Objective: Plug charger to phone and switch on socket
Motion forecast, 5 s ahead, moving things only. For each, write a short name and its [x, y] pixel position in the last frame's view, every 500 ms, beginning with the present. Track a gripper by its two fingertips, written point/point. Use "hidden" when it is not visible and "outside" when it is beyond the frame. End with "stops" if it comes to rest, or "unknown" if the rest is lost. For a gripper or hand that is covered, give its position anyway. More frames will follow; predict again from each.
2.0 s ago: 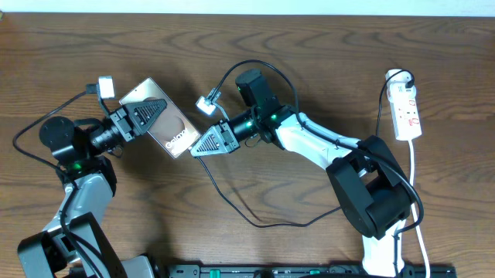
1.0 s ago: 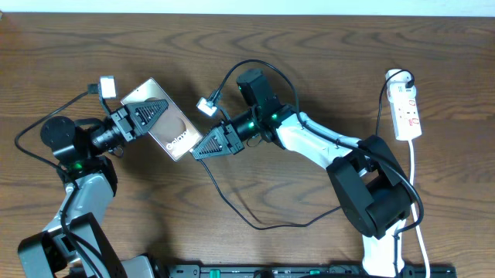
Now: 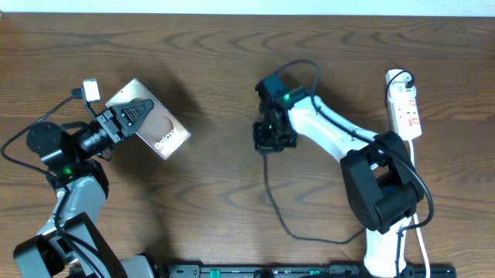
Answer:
black charger cable: [354, 236] [357, 232] [357, 232] [353, 228] [347, 224] [341, 223] [336, 225] [332, 221] [328, 215] stops
robot's right gripper: [262, 150]/[262, 150] [262, 131]/[295, 130] [259, 141]/[292, 143] [272, 144]/[274, 144] [272, 143]/[272, 143] [220, 154]/[220, 154] [211, 170]/[211, 170] [203, 171]/[203, 171] [196, 160]/[196, 160] [194, 160]/[194, 160] [191, 164]/[191, 164]

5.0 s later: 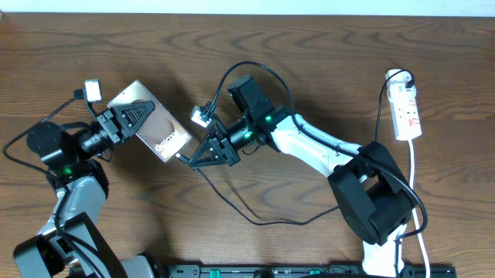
Galaxy smartphone: [149, 120] [149, 120] [149, 120] [148, 120] [146, 119] [145, 117] [148, 114] [155, 116] [144, 121] [127, 126] [135, 148]
black charger cable: [326, 212] [326, 212] [326, 212] [326, 212] [326, 210] [325, 209] [324, 207] [323, 207] [319, 204] [313, 201] [323, 206]
robot's left gripper: [152, 104]/[152, 104] [152, 104]/[152, 104] [152, 104]/[152, 104] [151, 104]/[151, 104] [149, 103]/[149, 103] [147, 101]/[148, 101] [157, 98]/[158, 98] [163, 102]/[163, 102] [150, 103]/[150, 103] [128, 110]/[128, 109] [136, 136]/[136, 135]
robot's right gripper: [191, 164]/[191, 164] [193, 160]/[193, 160] [193, 160]/[193, 160] [192, 158]/[192, 158] [189, 154]/[189, 154] [187, 152]/[187, 152] [186, 149]/[186, 149] [184, 149]/[185, 142] [182, 151]/[186, 137] [187, 146]/[197, 136] [188, 144]/[199, 135]

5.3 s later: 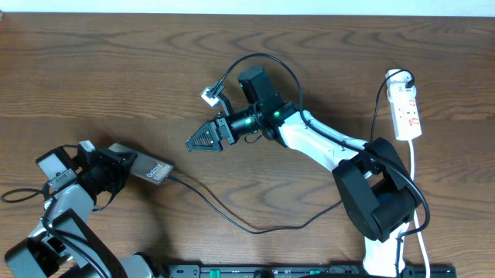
Galaxy smartphone: [139, 163] [140, 174] [142, 174] [145, 172] stops
robot's left gripper: [133, 153]/[134, 152] [130, 166]/[131, 164] [131, 170]/[132, 164] [129, 174]/[134, 153] [130, 176]/[135, 151] [135, 183]/[139, 157] [133, 193]/[138, 165] [118, 199]/[127, 170] [124, 121]/[151, 103] [180, 99]/[215, 99] [176, 99]/[211, 99]
robot's right gripper: [188, 144]/[199, 135] [189, 145]/[200, 136] [189, 145]/[200, 136] [189, 145]/[200, 136] [189, 146]/[201, 137] [189, 146]/[201, 138] [190, 146]/[202, 138] [191, 147]/[206, 139] [201, 139]/[220, 134] [281, 82]/[314, 85] [438, 45]/[476, 64]

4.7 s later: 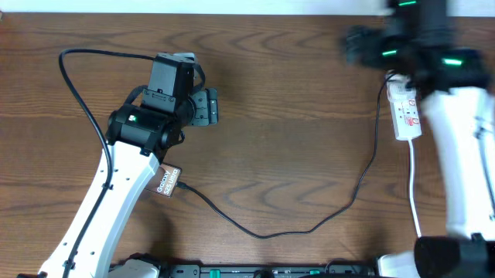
robot's right gripper: [355, 36]/[396, 45] [437, 65]/[468, 82] [400, 89]/[424, 98] [389, 95]/[414, 102] [389, 95]/[414, 101] [385, 93]/[411, 98] [386, 92]/[412, 99] [389, 95]/[417, 102] [388, 93]/[416, 102] [386, 91]/[410, 102] [387, 93]/[409, 103]

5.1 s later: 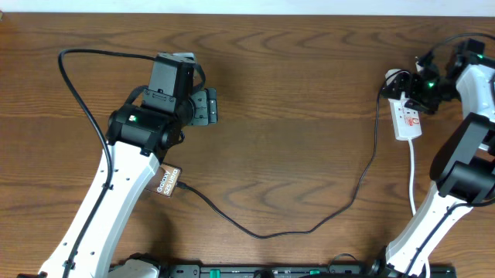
robot's left gripper: [176, 99]/[211, 99] [176, 99]/[211, 99] [176, 99]/[211, 99] [176, 99]/[211, 99] [163, 136]/[198, 136] [122, 122]/[158, 116] [95, 149]/[131, 141] [117, 161]/[149, 154] [117, 162]/[149, 154] [134, 158]/[166, 156] [145, 157]/[176, 158]
robot's right gripper: [383, 93]/[406, 104] [447, 58]/[486, 83] [472, 48]/outside stops

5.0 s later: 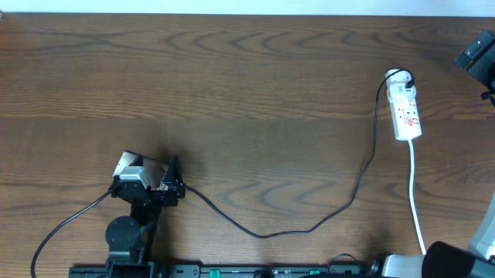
robot's right gripper: [472, 50]/outside [472, 50]/outside [411, 39]/[460, 60] [376, 57]/[431, 65] [399, 66]/[454, 76] [381, 111]/[425, 110] [364, 143]/[403, 145] [370, 153]/[409, 161] [377, 152]/[416, 163] stops

